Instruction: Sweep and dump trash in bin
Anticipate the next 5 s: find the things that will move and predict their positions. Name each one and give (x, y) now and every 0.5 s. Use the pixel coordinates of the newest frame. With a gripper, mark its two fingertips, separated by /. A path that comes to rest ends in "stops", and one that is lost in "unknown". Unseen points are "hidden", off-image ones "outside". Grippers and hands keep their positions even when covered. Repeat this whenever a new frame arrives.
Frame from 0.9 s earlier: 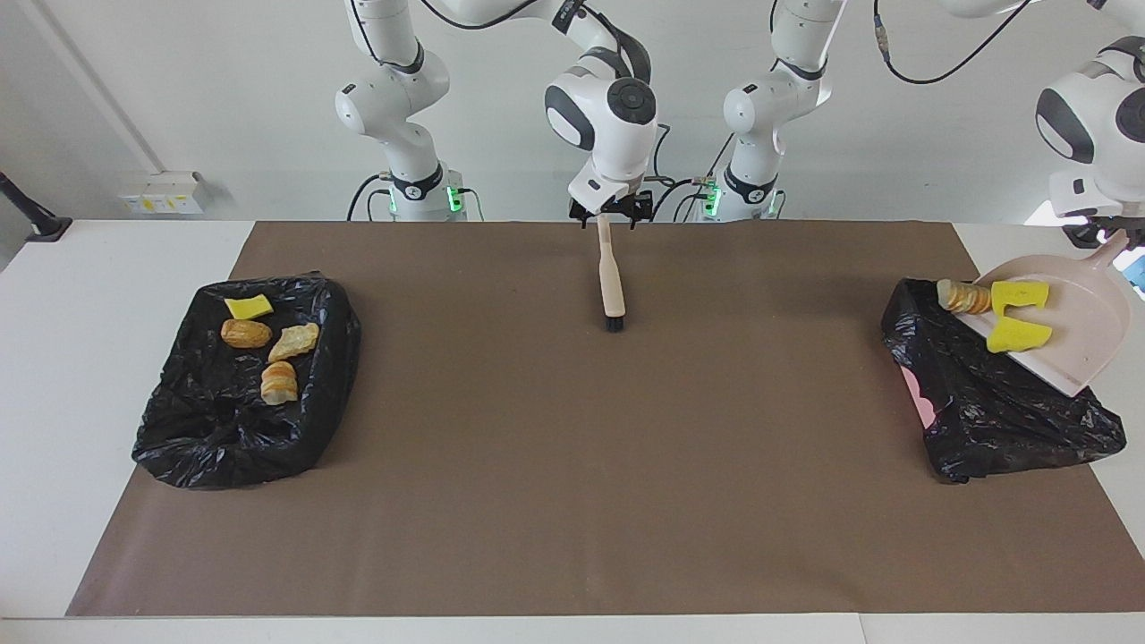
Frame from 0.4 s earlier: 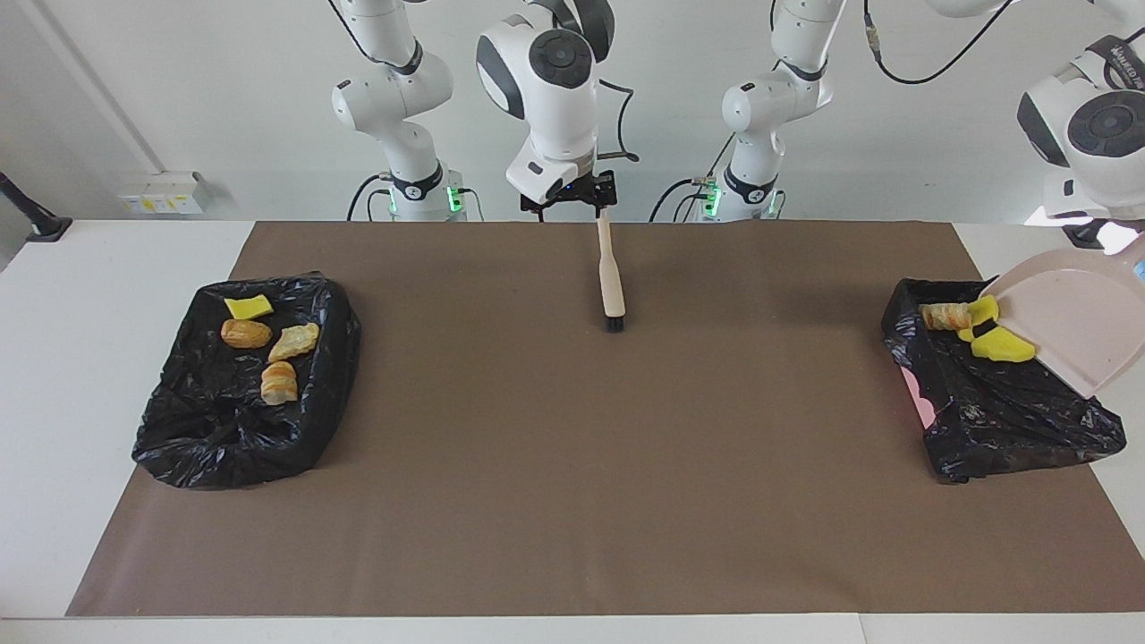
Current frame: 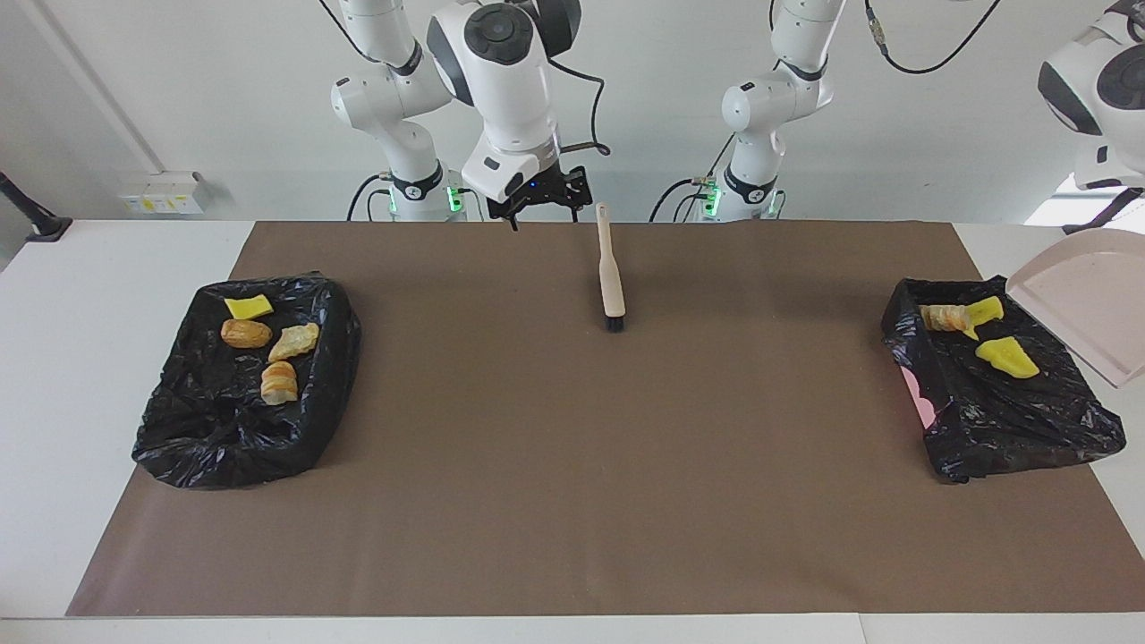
pink dustpan: (1095, 301) (1057, 323) (933, 391) (739, 426) (625, 439) (593, 439) stops
robot's left gripper: outside (1094, 252)/(1119, 260) (913, 300)/(936, 303) (723, 332)/(742, 334) (613, 361)/(630, 363) (586, 362)/(602, 365) (580, 364)/(606, 366) (608, 370)/(657, 368) (706, 366)/(757, 360) (821, 323)/(875, 322) (882, 286)/(943, 285)
robot's right gripper: (513, 228)/(568, 219) (430, 243)/(488, 230) (342, 243)/(406, 235) (258, 240)/(323, 242) (231, 228)/(295, 232) (239, 228)/(303, 232) stops

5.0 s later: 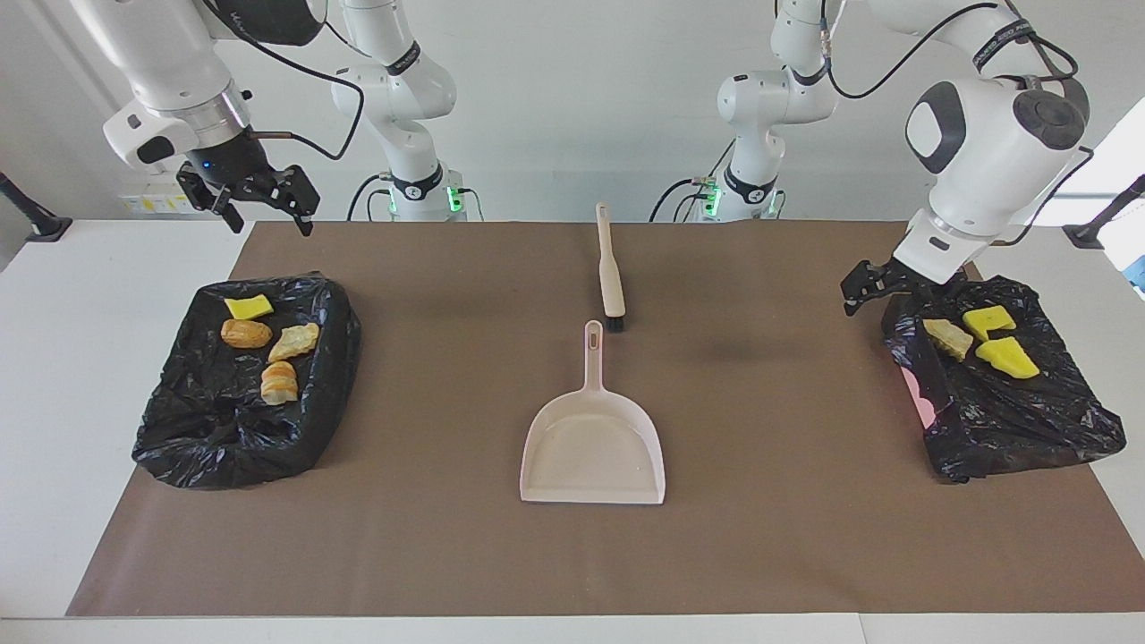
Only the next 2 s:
robot's left gripper: (884, 284)/(946, 282) (909, 243)/(975, 240) (913, 231)/(980, 229) (910, 222)/(976, 222) (905, 218)/(970, 218)

